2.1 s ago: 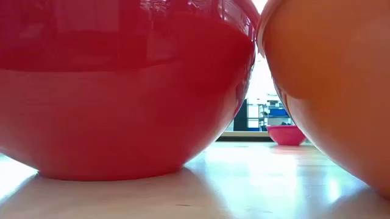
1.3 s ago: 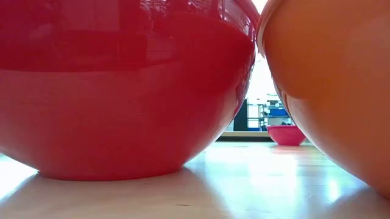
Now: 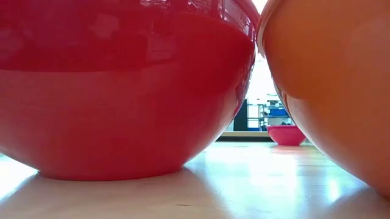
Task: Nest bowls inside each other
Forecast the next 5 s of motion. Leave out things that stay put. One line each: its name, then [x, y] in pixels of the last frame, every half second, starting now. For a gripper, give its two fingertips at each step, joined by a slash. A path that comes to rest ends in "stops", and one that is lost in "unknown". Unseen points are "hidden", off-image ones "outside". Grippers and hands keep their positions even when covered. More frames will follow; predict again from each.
large red bowl: [107, 79] [107, 79] [107, 79] [107, 79] [107, 79] [105, 79] [100, 78] [99, 78] [99, 78] [115, 78] [138, 77]
orange bowl: [360, 82] [360, 82] [360, 82] [360, 82] [360, 82] [359, 67] [359, 42] [280, 29] [151, 25] hidden hidden

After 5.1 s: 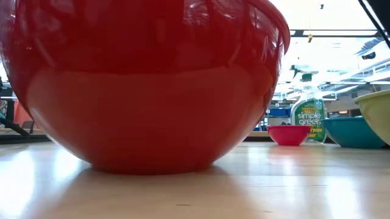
large red bowl: [143, 77] [143, 77] [143, 77] [143, 77] [143, 77] [143, 77] [143, 77] [143, 77] [152, 77] [161, 77] [166, 77]
yellow-green bowl: [385, 117] [385, 117] [385, 117] [384, 117] [381, 113] [330, 23] hidden hidden hidden hidden hidden
right black gripper: outside [263, 63]/[286, 62] [348, 90]/[364, 88] [369, 116]/[382, 115] [378, 108]/[385, 107] outside outside outside outside outside [327, 103]/[331, 105]

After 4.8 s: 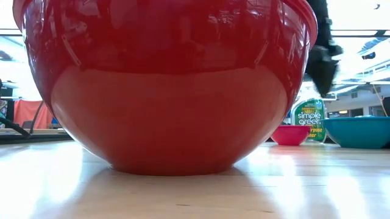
right black gripper: [321, 95]/[325, 97] [336, 114]/[339, 117] [352, 134]/[354, 136] outside outside outside outside outside [307, 120]/[311, 122] [300, 125]/[303, 126] [288, 133]/[290, 134]

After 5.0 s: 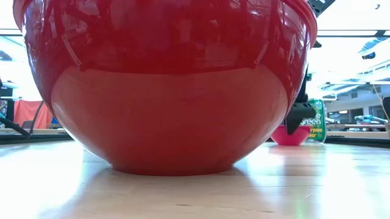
large red bowl: [166, 77] [166, 77] [169, 77] [172, 77] [175, 77] stops
small pink bowl: [289, 135] [277, 113] hidden hidden hidden hidden hidden hidden hidden hidden hidden
right black gripper: [288, 133]/[290, 134] [277, 110]/[279, 112] outside outside outside outside outside outside outside [276, 71]/[281, 75] [272, 81]/[276, 86]
left black gripper: outside outside outside outside outside outside outside outside outside [97, 41]/[91, 35] [97, 56]/[91, 50]

